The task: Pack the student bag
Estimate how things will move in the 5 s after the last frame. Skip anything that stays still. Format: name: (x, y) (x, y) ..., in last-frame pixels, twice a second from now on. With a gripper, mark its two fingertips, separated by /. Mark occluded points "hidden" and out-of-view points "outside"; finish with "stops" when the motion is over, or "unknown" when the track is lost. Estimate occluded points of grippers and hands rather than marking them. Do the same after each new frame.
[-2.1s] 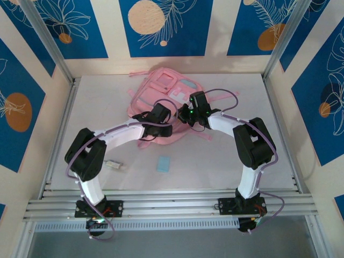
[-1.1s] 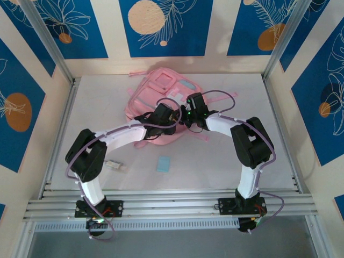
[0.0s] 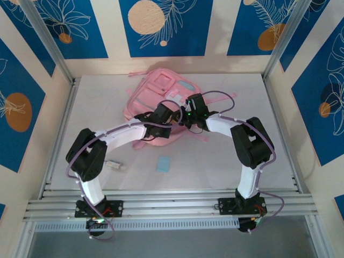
pink backpack: (163, 106) (166, 108) (178, 105) (178, 105) (178, 105) (178, 103) (177, 101) (176, 99) (176, 99) (174, 102) (174, 106)
robot's left gripper: (164, 130)/(164, 130) (149, 126)/(149, 126) (165, 129)/(165, 129) (169, 127)/(175, 128) (170, 127)/(178, 129) (173, 124)/(180, 126) (171, 120)/(179, 122) (174, 118)/(179, 119) (174, 119)/(175, 119) (165, 121)/(165, 121) (178, 128)/(178, 128)
robot's right gripper: (172, 118)/(172, 118) (179, 118)/(179, 118) (198, 99)/(203, 103) (198, 115)/(206, 121) (193, 114)/(199, 121) (189, 111)/(194, 116) (187, 108)/(191, 114) (186, 108)/(190, 113) (187, 109)/(190, 113) (188, 108)/(192, 115) (187, 117)/(190, 119)

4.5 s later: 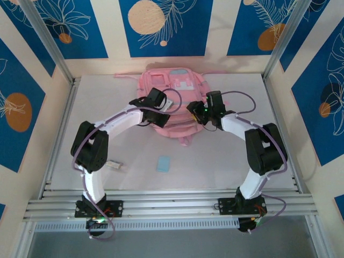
pink backpack: (174, 102) (174, 106) (174, 109) (176, 107) stops
light blue rectangular eraser: (163, 164) (163, 164) (163, 164) (163, 164) (163, 164) (163, 164) (165, 161) (168, 155) (172, 148) (181, 141) (199, 132)
robot's left gripper: (165, 121)/(165, 121) (178, 128)/(178, 128) (159, 121)/(159, 121) (143, 111)/(160, 113) (130, 119)/(148, 118) (126, 122)/(143, 120) (126, 122)/(142, 119) (126, 122)/(142, 119) (128, 122)/(143, 120) (151, 111)/(165, 114) (173, 107)/(184, 118)
robot's right gripper: (188, 108)/(193, 115) (188, 117)/(190, 119) (189, 117)/(189, 118) (180, 116)/(188, 122) (161, 153)/(178, 154) (153, 167)/(171, 165) (158, 167)/(172, 166) (157, 167)/(172, 166) (162, 164)/(171, 164) (183, 137)/(192, 139) (209, 126)/(216, 131)

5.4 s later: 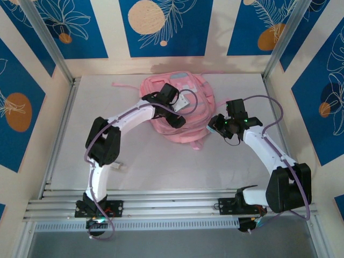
light blue rectangular eraser: (214, 125) (210, 121) hidden hidden hidden (198, 107) hidden hidden hidden hidden hidden
robot's left gripper: (173, 111)/(182, 123) (180, 115)/(180, 115) (181, 107)/(181, 107) (181, 104)/(181, 104) (181, 104)/(181, 104) (181, 104)/(181, 105) (181, 104)/(181, 105) (177, 103)/(181, 105) (144, 113)/(163, 117) (102, 147)/(122, 141) (103, 164)/(119, 153)
robot's right gripper: (211, 125)/(217, 129) (209, 123)/(214, 127) (196, 108)/(200, 112) (187, 104)/(191, 110) (199, 99)/(205, 106) (204, 110)/(207, 113) (194, 106)/(194, 106) (187, 106)/(191, 109) (181, 119)/(197, 125) (168, 135)/(186, 136) (169, 135)/(187, 135)

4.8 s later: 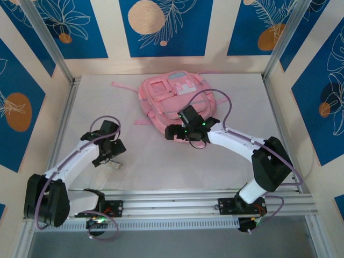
small clear bottle with white label: (115, 165) (115, 165) (116, 162) (132, 143) (146, 130) (156, 124) (165, 120) (205, 115) (226, 118) (215, 116) (195, 109)
robot's left gripper: (101, 160)/(119, 150) (105, 171)/(120, 159) (111, 165)/(118, 158) (123, 139)/(129, 133) (141, 125)/(146, 120) (144, 123)/(151, 117) (141, 112)/(156, 104) (167, 105)/(180, 111) (180, 110)/(188, 121) (184, 112)/(184, 112) (182, 104)/(183, 104)
robot's right gripper: (169, 134)/(187, 135) (170, 134)/(188, 135) (171, 134)/(189, 134) (162, 138)/(179, 137) (148, 136)/(158, 135) (147, 137)/(149, 137) (160, 137)/(162, 138) (204, 127)/(207, 129) (220, 129)/(223, 131) (209, 130)/(211, 132) (190, 119)/(191, 121)

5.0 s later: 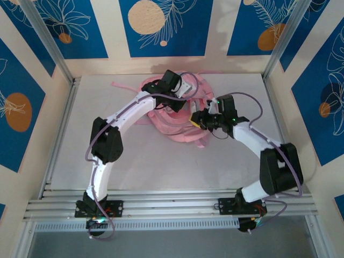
pink backpack: (178, 105) (174, 106) (169, 106) (171, 107) (171, 107) (171, 107) (171, 107) (171, 107) (171, 107) (169, 107) (168, 106)
small clear bottle with white label: (195, 109) (192, 106) (188, 104) (185, 103) hidden hidden hidden hidden hidden hidden hidden
robot's left gripper: (182, 104)/(183, 104) (179, 101)/(179, 101) (179, 100)/(180, 101) (182, 103)/(182, 103) (167, 99)/(181, 104) (156, 113)/(169, 117) (161, 117)/(171, 120) (163, 123)/(167, 124) (169, 131)/(169, 131) (180, 130)/(183, 130) (163, 120)/(175, 122)
robot's right gripper: (190, 119)/(192, 121) (178, 104)/(180, 107) (183, 105)/(189, 113) (187, 108)/(189, 109) (183, 114)/(187, 116) (191, 126)/(201, 130) (192, 126)/(203, 130) (193, 127)/(203, 131) (191, 131)/(196, 134) (184, 132)/(187, 133) (183, 133)/(189, 134)

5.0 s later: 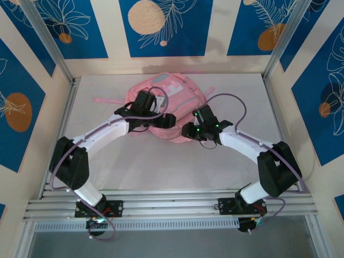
pink backpack: (168, 106) (167, 106) (167, 106) (168, 105) (171, 105) (177, 105) (180, 106) (181, 106) (182, 106) (182, 102) (181, 101)
robot's left gripper: (163, 120)/(175, 122) (156, 122)/(169, 121) (156, 122)/(168, 121) (162, 119)/(163, 119) (160, 118)/(160, 118) (148, 107)/(157, 105) (136, 113)/(152, 109) (147, 128)/(159, 121) (154, 122)/(154, 122) (155, 122)/(155, 122) (151, 122)/(151, 122)
robot's right gripper: (183, 132)/(189, 134) (175, 124)/(182, 123) (174, 127)/(179, 125) (178, 126)/(178, 126) (198, 114)/(199, 114) (189, 121)/(189, 121) (178, 127)/(178, 127) (175, 130)/(175, 130) (188, 129)/(188, 129) (201, 116)/(201, 116) (202, 115)/(202, 114)

